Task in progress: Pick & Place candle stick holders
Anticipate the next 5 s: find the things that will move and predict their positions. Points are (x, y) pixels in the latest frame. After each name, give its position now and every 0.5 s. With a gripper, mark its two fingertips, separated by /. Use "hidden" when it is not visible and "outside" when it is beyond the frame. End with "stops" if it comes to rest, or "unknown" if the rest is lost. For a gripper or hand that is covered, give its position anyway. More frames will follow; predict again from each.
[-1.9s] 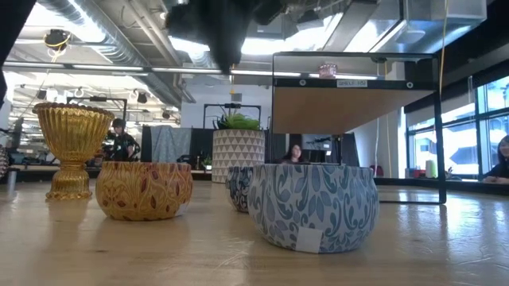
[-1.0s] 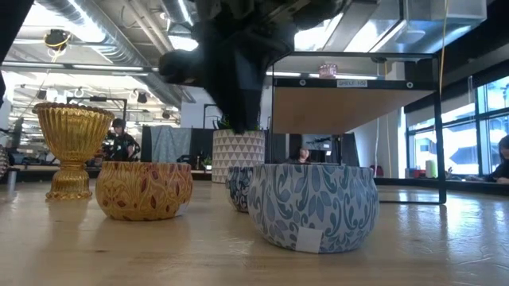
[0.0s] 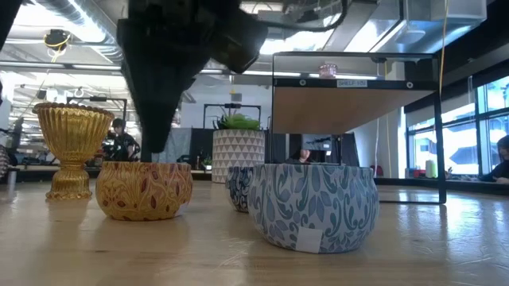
orange patterned candle tin: (144, 191) (144, 191) (144, 191) (144, 191) (143, 190) (142, 190) (142, 190) (143, 189) (126, 172) (166, 92) (267, 19)
robot's left gripper: (154, 150)/(155, 148) (184, 128)/(186, 123) (151, 107)/(151, 102) (152, 140)/(152, 136) (142, 163)/(142, 160) (151, 155)/(152, 152) (147, 160)/(147, 158) (148, 171)/(148, 170) (135, 176)/(135, 176) (170, 105)/(170, 105) (258, 34)/(258, 34)

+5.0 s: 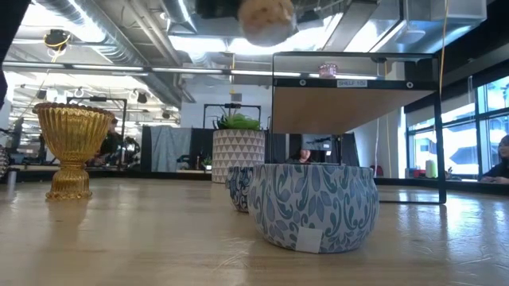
orange patterned candle tin: (267, 19) (301, 25) (294, 43) (286, 60) (291, 66) (298, 69) stops
robot's left gripper: (258, 34)/(258, 34) (291, 35)/(292, 35) (282, 42)/(282, 42) (281, 70)/(281, 70) (296, 67)/(296, 67) (299, 75)/(299, 74) (301, 68)/(302, 65) outside outside outside outside
robot's right gripper: outside outside outside/(355, 15) (322, 3)/(344, 31) (322, 9)/(345, 36) (321, 8)/(343, 36) (321, 8)/(344, 36) outside/(347, 29) outside outside (418, 22)/(469, 99)

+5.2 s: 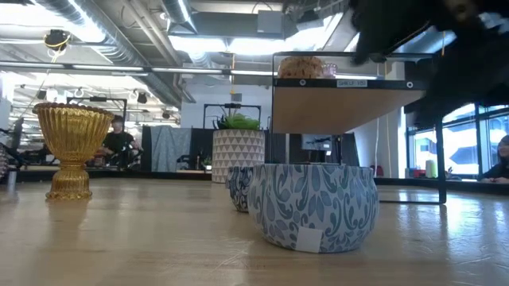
light blue leaf-patterned candle tin: (313, 207) (313, 207) (316, 207) (325, 206) (356, 201) (396, 149) (412, 54) hidden (311, 9) (337, 19) (363, 29)
robot's right gripper: (358, 65)/(419, 129) (332, 140)/(402, 196) (351, 176)/(403, 209) (352, 180)/(387, 203) (386, 196)/(413, 212) (439, 207)/(440, 208) outside outside (315, 23)/(315, 23) (332, 5)/(332, 5) (382, 40)/(382, 40)

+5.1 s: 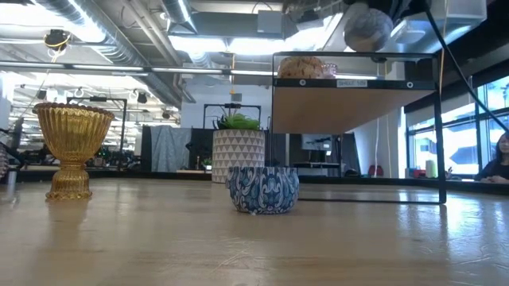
light blue leaf-patterned candle tin: (368, 31) (362, 52) (358, 58) (355, 65) (357, 69) stops
robot's left gripper: outside outside outside outside outside outside outside outside outside (210, 32)/(216, 26) (160, 55)/(165, 53)
robot's right gripper: (379, 43)/(379, 43) (374, 62)/(374, 62) (372, 65)/(372, 65) (368, 72)/(368, 72) (371, 78)/(371, 78) (367, 77)/(374, 78) (329, 26)/(340, 33) outside outside outside outside

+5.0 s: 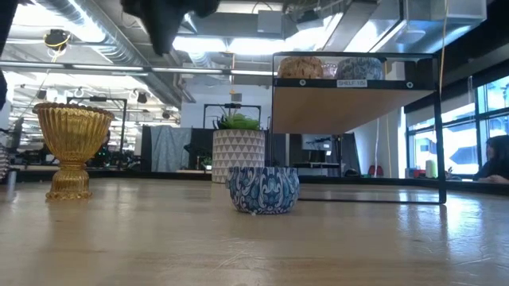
robot's left gripper: (160, 55)/(165, 53) (103, 65)/(106, 63) (37, 75)/(45, 72) (61, 91)/(68, 88) (59, 95)/(66, 92) (62, 94)/(74, 89) (62, 96)/(74, 90) (57, 107)/(72, 102) (52, 126)/(67, 123) (58, 132)/(66, 131) (72, 130)/(73, 129)

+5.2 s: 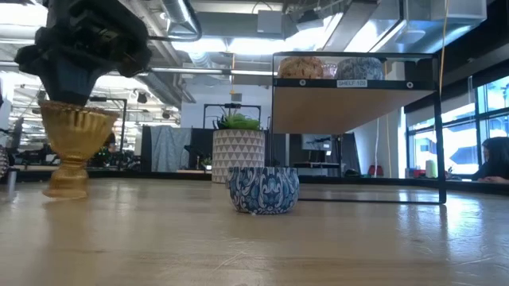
amber glass goblet candle holder: (76, 145) (185, 6) hidden hidden hidden hidden hidden hidden hidden hidden hidden
robot's left gripper: (67, 125)/(68, 124) (168, 12)/(169, 10) outside outside outside outside outside outside outside outside outside

